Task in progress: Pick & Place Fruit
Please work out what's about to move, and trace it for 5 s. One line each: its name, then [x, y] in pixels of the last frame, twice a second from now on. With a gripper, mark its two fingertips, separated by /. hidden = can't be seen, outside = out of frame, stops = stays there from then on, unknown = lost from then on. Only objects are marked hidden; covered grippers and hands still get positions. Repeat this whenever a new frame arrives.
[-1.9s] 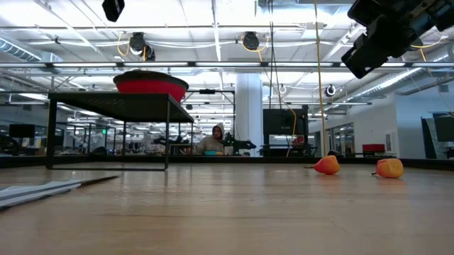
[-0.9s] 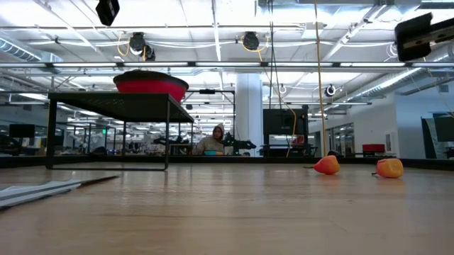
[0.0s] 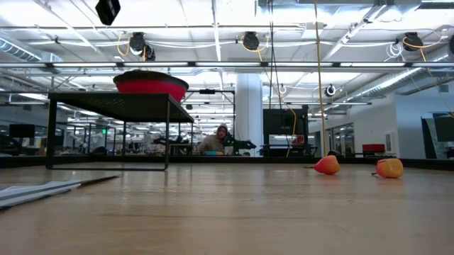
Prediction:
robot's right gripper: outside outside outside outside outside outside/[445, 151] [308, 40]/[303, 47] outside/[277, 3] outside outside outside

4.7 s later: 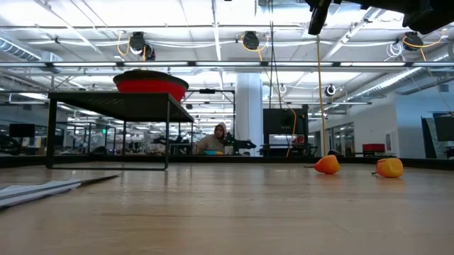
robot's left gripper: outside outside outside outside outside outside outside outside [184, 21]/[184, 21] [164, 57]/[164, 57] [146, 71]/[146, 71]
robot's right gripper: outside outside outside outside outside outside outside outside/[272, 18] [273, 7]/[273, 8] stops

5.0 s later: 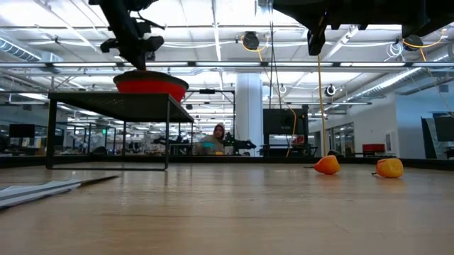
robot's left gripper: [146, 71]/[146, 71] [150, 81]/[150, 81] [153, 89]/[153, 89] [152, 89]/[156, 89] [144, 56]/[153, 53] [157, 8]/[158, 5] outside outside outside outside outside
robot's right gripper: [274, 6]/[274, 6] [274, 6]/[274, 6] [274, 5]/[274, 5] [274, 5]/[274, 5] [275, 2]/[275, 2] [290, 41]/[290, 41] [362, 77]/[362, 77] [404, 66]/[404, 66] [422, 80]/[422, 80] [397, 92]/[399, 101] [380, 90]/[390, 107]

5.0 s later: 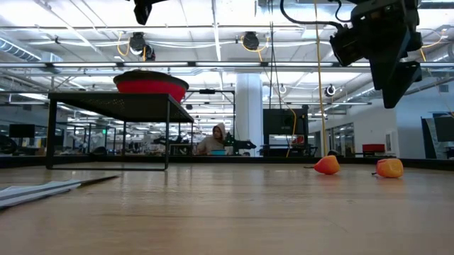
small red-orange pear: [389, 168] [389, 168] [389, 168] [389, 168] [389, 168] [394, 168] [386, 145] [365, 110] hidden hidden hidden
robot's right gripper: [380, 90]/[390, 107] [375, 122]/[389, 131] [376, 149]/[395, 151] [370, 152]/[395, 153] [372, 168]/[401, 170] [381, 175]/[401, 176] [387, 171]/[396, 171] [320, 46]/[321, 57] outside outside outside

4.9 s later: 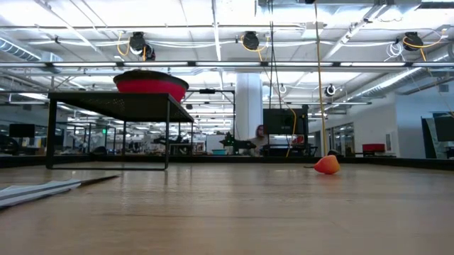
small red-orange pear: hidden hidden hidden hidden hidden hidden hidden hidden [213, 18] [184, 45] [164, 61]
robot's left gripper: outside outside outside outside outside outside outside outside [216, 4]/[216, 4] [192, 35]/[192, 35] [170, 57]/[170, 57]
robot's right gripper: outside outside outside outside outside outside outside outside/[280, 14] [291, 15]/[287, 26] [305, 3]/[304, 3] [331, 9]/[331, 9]

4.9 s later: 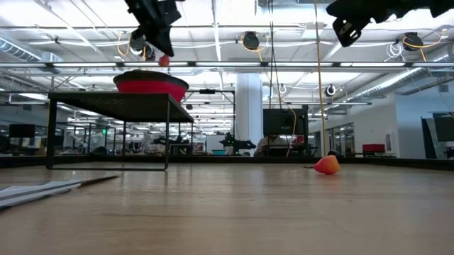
robot's left gripper: [174, 54]/[174, 54] [155, 66]/[155, 66] [156, 80]/[156, 80] [152, 83]/[152, 83] [153, 83]/[154, 83] [152, 70]/[158, 67] [156, 34]/[159, 30] [156, 10]/[156, 8] [141, 11]/[141, 11] [125, 16]/[125, 15] [121, 23]/[121, 22]
robot's right gripper: [328, 10]/[328, 10] [337, 11]/[337, 11] [337, 11]/[337, 11] [335, 12]/[335, 12] [335, 12]/[335, 12] [334, 9]/[334, 9] [330, 17]/[330, 17] [324, 33]/[324, 33] [325, 68]/[325, 68] [335, 85]/[335, 85] [339, 109]/[336, 113]

